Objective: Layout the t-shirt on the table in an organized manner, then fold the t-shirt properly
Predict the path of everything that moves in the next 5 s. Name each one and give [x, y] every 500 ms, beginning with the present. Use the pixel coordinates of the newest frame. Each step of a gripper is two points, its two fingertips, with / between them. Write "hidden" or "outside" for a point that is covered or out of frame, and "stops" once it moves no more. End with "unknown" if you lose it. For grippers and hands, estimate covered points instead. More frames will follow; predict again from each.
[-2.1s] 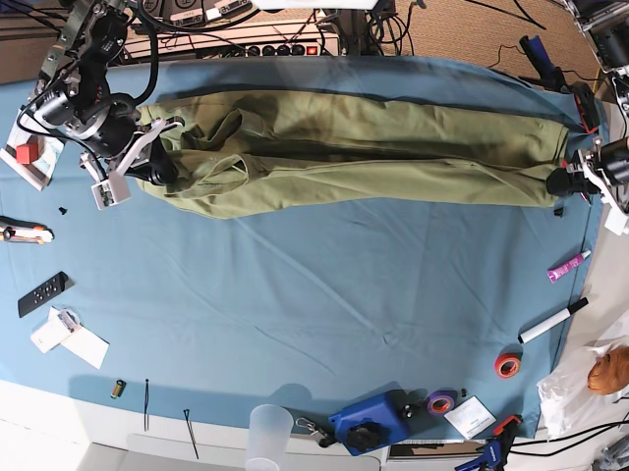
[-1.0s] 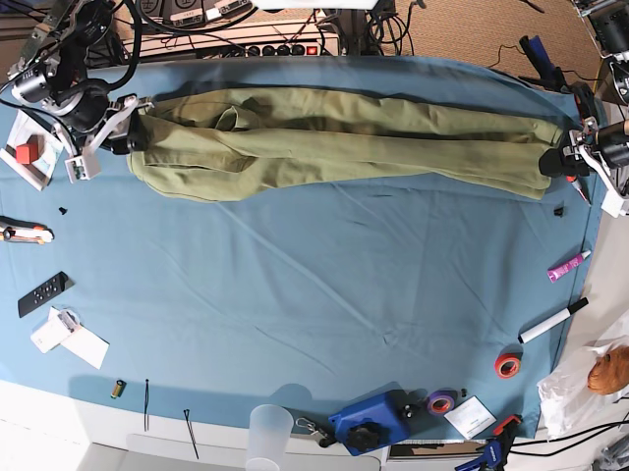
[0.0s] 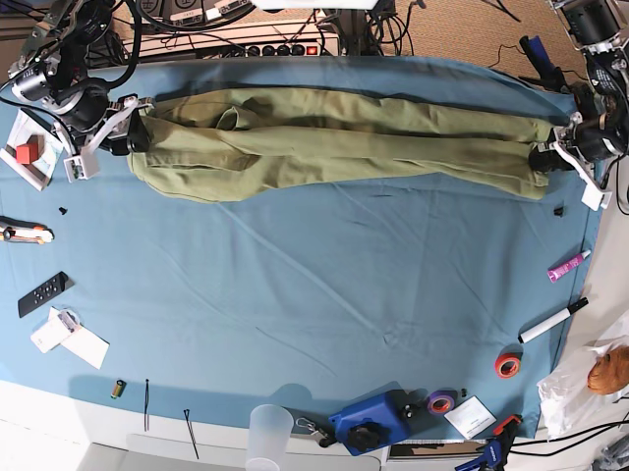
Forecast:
olive green t-shirt: [327, 141] [369, 147] [348, 146] [327, 145] [316, 144] stops
robot's left gripper: [539, 166]/[536, 167] [591, 186]/[588, 186] [543, 199]/[540, 198] [477, 173]/[473, 169] [385, 161]/[381, 158] [362, 168]/[347, 156] [437, 190]/[417, 181] [492, 184]/[472, 179] stops
robot's right gripper: [149, 137]/[133, 141] [147, 152]/[131, 155] [147, 152]/[131, 156] [147, 152]/[131, 156] [146, 156]/[130, 159] [146, 156]/[130, 159] [149, 161]/[133, 164] [149, 163]/[140, 166] [161, 157]/[140, 161] [185, 164]/[177, 162] [198, 140]/[190, 141]

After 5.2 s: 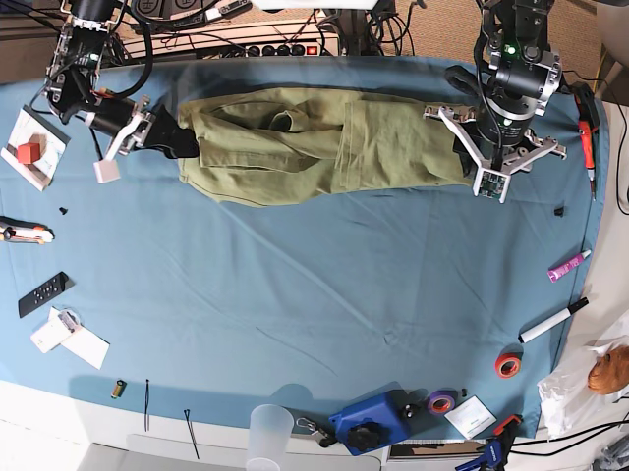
olive green t-shirt: [318, 144] [318, 155] [291, 170] [204, 198] [204, 191] stops
robot's left gripper: [491, 185]/[471, 180] [485, 185]/[464, 180] [482, 180]/[465, 176] [482, 180]/[465, 176] [482, 180]/[465, 176] [482, 180]/[465, 176] [525, 180]/[509, 177] [537, 182]/[521, 179] stops
robot's right gripper: [214, 138]/[206, 139] [233, 143]/[232, 143] [179, 212]/[178, 212] [93, 254]/[91, 254] [109, 205]/[107, 205] [115, 196]/[104, 195] [89, 186]/[79, 184] [92, 156]/[76, 152] [108, 162]/[95, 155] [88, 169]/[76, 161] [95, 169]/[84, 161]

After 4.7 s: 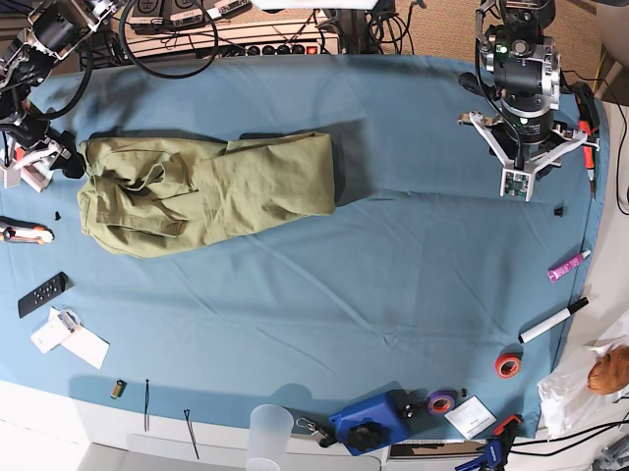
olive green t-shirt: [204, 192] [204, 192] [205, 192] [206, 193] [209, 193] [198, 194] [201, 195] [223, 195] [242, 196] [248, 195] [254, 194]
small red cube: [27, 156] [27, 156] [27, 156] [30, 157] hidden hidden hidden hidden [46, 155] stops
white booklet: [32, 150] [32, 150] [33, 150] [37, 151] [48, 154] stops
robot's left gripper: [539, 182]/[523, 180] [539, 183]/[523, 180] [539, 185]/[522, 182] [539, 185]/[522, 183] [532, 184]/[515, 181] [532, 181]/[515, 178] [532, 160]/[515, 157] [587, 158]/[571, 158] outside outside/[626, 147] outside/[622, 147]
robot's right gripper: [88, 167]/[75, 159] [98, 171]/[89, 161] [107, 181]/[101, 172] [122, 195]/[116, 186] [146, 207]/[140, 202] [130, 203]/[127, 202] [127, 210]/[124, 210] [194, 217]/[189, 219] [251, 194]/[247, 197] [288, 172]/[279, 181] [306, 201]/[292, 216]

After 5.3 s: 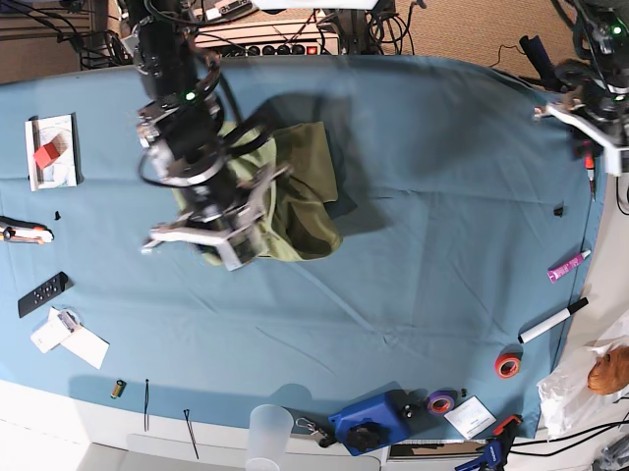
olive green t-shirt: [258, 193] [262, 192] [266, 190] [267, 188] [268, 186] [273, 184] stops
robot's left gripper: [595, 159]/[580, 161] [484, 199]/[478, 196] [441, 218]/[434, 215] [441, 218]/[434, 215] [441, 218]/[434, 215] [441, 218]/[434, 215] [437, 217]/[422, 209] [404, 179]/[386, 174] [347, 168]/[331, 163] [368, 183]/[327, 166] [356, 154]/[320, 153]
robot's right gripper: [244, 246]/[236, 251] [142, 242]/[140, 242] [247, 186]/[246, 187] [289, 179]/[288, 180] [304, 159]/[303, 160] [321, 172]/[320, 173] [311, 228]/[310, 229] [187, 247]/[186, 248] [162, 209]/[161, 209] [136, 210]/[135, 210] [182, 198]/[182, 198]

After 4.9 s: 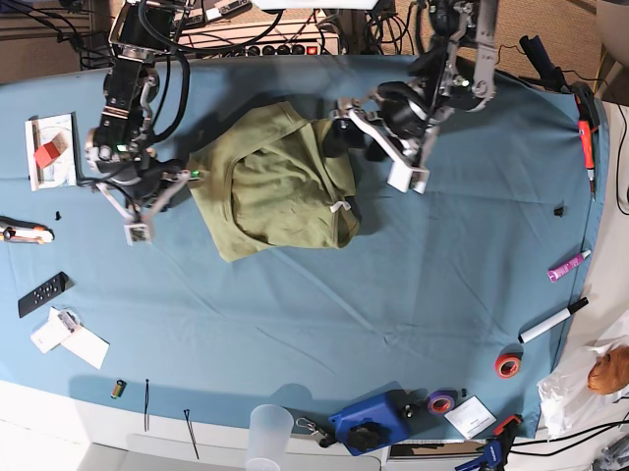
olive green t-shirt: [275, 184] [277, 184] [276, 183] [263, 180] [272, 171] [299, 205] [293, 223] [278, 235] [258, 240] [247, 246] [250, 252]
robot's left gripper: [369, 164]/[330, 160] [342, 172]/[308, 173] [313, 175]/[304, 175] [288, 164]/[282, 162] [321, 170]/[315, 167] [357, 223]/[352, 217] [322, 213]/[319, 205] [311, 276]/[307, 269] [279, 302]/[276, 295] [268, 326]/[256, 306] [311, 368]/[305, 363]
robot's right gripper: [171, 195]/[171, 195] [217, 199]/[217, 199] [224, 199]/[224, 199] [164, 205]/[163, 205] [108, 201]/[107, 201] [122, 207]/[121, 207] stops

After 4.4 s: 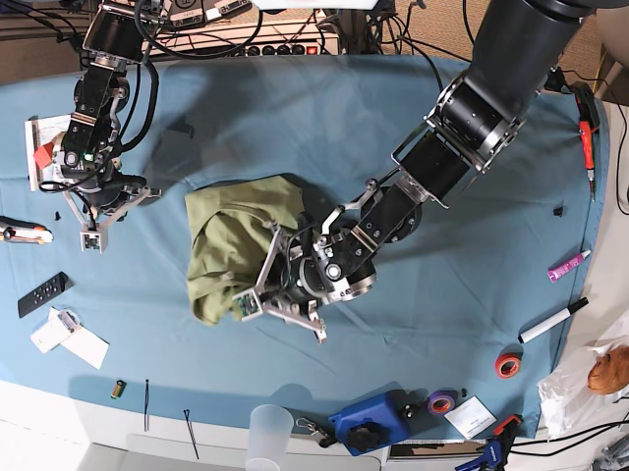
olive green t-shirt: [247, 244] [250, 251] [253, 257] [255, 263] stops
robot's left gripper: [267, 304]/[263, 293] [306, 371]/[290, 359] [350, 368]/[349, 368] [402, 310]/[401, 310] [448, 271]/[447, 270] [502, 237]/[501, 237] [534, 184]/[532, 184] [523, 120]/[522, 120] [509, 39]/[507, 39] outside outside
robot's right gripper: [126, 206]/[125, 206] [126, 206]/[125, 206] [154, 279]/[154, 279] [227, 275]/[227, 275] [245, 277]/[244, 277] [189, 278]/[188, 278] [174, 193]/[173, 193] [183, 107]/[182, 107] [193, 26]/[193, 26] outside outside

